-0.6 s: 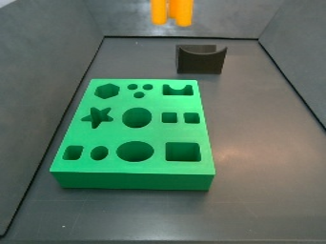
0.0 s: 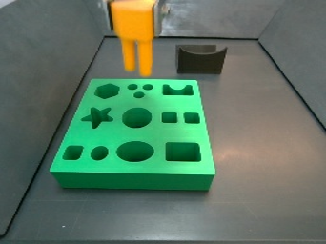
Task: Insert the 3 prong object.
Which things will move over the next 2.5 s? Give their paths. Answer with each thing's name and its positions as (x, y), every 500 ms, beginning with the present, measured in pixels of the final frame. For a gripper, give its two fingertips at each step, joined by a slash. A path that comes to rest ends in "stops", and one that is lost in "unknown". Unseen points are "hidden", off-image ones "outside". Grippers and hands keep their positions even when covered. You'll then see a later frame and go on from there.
orange three-prong peg: (135, 34) (136, 41) (135, 52) (135, 62) (137, 70) (137, 80)
robot gripper: (113, 32)/(157, 35) (117, 37)/(153, 44) (119, 48)/(149, 57) (122, 58)/(146, 67) (125, 67)/(148, 76) (127, 79)/(149, 88)

